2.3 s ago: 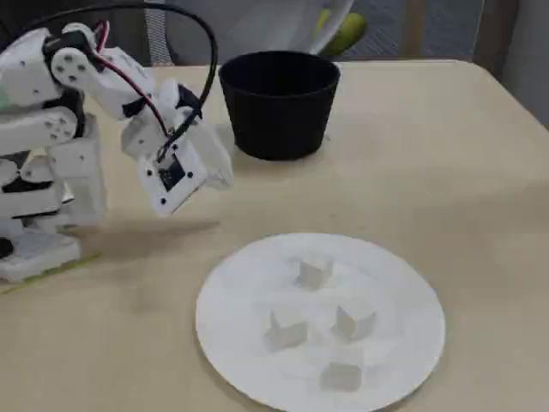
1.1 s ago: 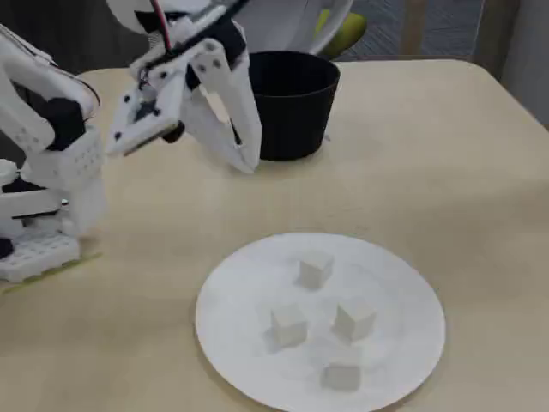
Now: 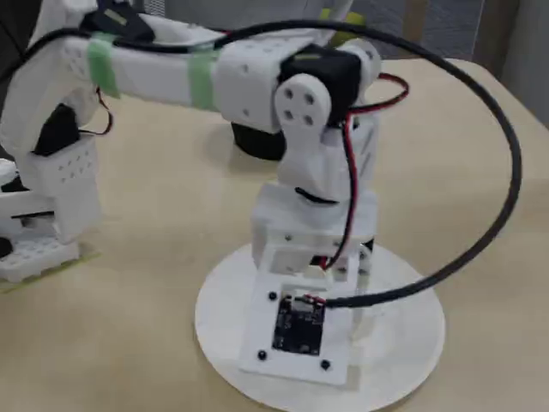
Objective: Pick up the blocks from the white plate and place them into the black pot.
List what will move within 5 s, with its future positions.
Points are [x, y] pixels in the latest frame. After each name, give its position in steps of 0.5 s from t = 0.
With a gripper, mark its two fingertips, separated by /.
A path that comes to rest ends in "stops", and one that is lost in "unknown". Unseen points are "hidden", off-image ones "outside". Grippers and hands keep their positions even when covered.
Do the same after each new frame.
gripper: [299, 329]/[330, 334] [297, 345]/[396, 364] [323, 361]/[413, 374] [337, 376]/[405, 384] [348, 365]/[371, 367] [437, 138]/[461, 127] outside [288, 63]/[297, 51] [283, 76]/[311, 43] [317, 133]/[317, 133] [291, 238]/[291, 238]

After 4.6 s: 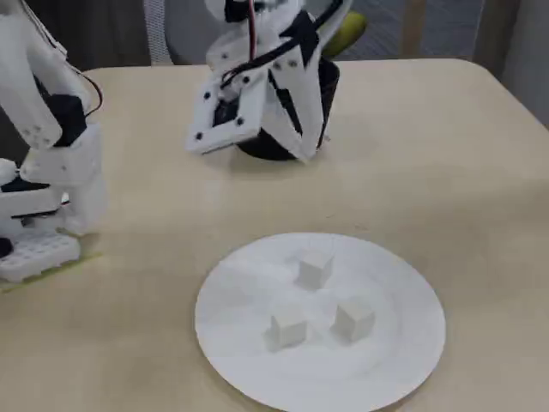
white cube block: [289, 325] [289, 325] [289, 325] [314, 292] [346, 250] [377, 208] [325, 43] hidden hidden hidden hidden
gripper: [313, 157]/[313, 157] [293, 251]/[293, 251] [256, 273]/[282, 308] [262, 300]/[291, 339] [284, 329]/[294, 344] [353, 290]/[372, 294] [343, 27]/[355, 10] [282, 46]/[288, 31] [282, 53]/[296, 17] [292, 76]/[293, 75] [343, 164]/[343, 164]

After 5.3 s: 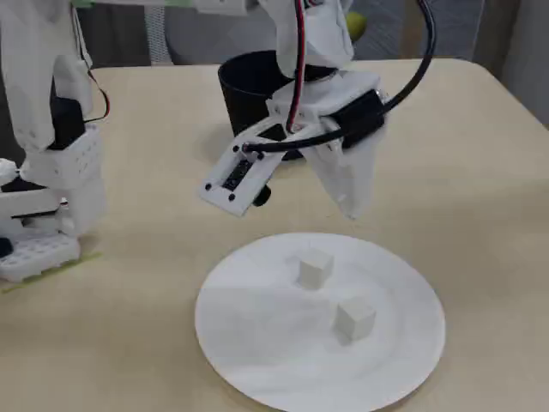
white cube block: [355, 319] [355, 319] [355, 319] [355, 319] [403, 265] hidden hidden hidden hidden hidden hidden
gripper: [356, 215]/[356, 215] [314, 268]/[324, 278] [319, 278]/[367, 314] [317, 300]/[355, 332] [347, 296]/[365, 306] outside outside [262, 50]/[269, 41] [261, 78]/[268, 71] [278, 48]/[293, 30] [266, 58]/[266, 58]

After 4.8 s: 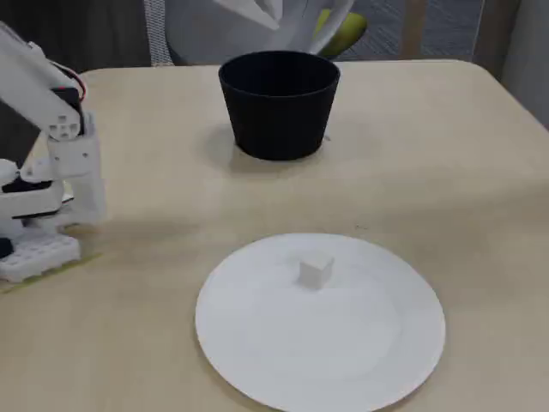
white cube block: [316, 270] [316, 270] [316, 270] [316, 270] [316, 270] [316, 270] [316, 270] [323, 270] [394, 185] hidden hidden
gripper: [281, 26]/[281, 25] [264, 131]/[264, 131] [249, 205]/[249, 205] [308, 215]/[309, 215] [293, 230]/[348, 242] [284, 245]/[344, 264] [292, 265]/[338, 281] [311, 274]/[328, 279] [380, 106]/[394, 92] [266, 46]/[272, 31] [275, 59]/[281, 43]

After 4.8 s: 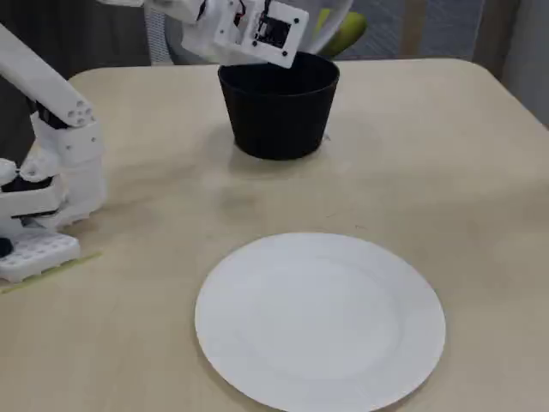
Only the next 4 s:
gripper: [268, 57]/[273, 43] [276, 63]/[297, 11] [302, 83]/[302, 83] [247, 155]/[247, 155] [233, 170]/[233, 170] [222, 193]/[222, 193] stops

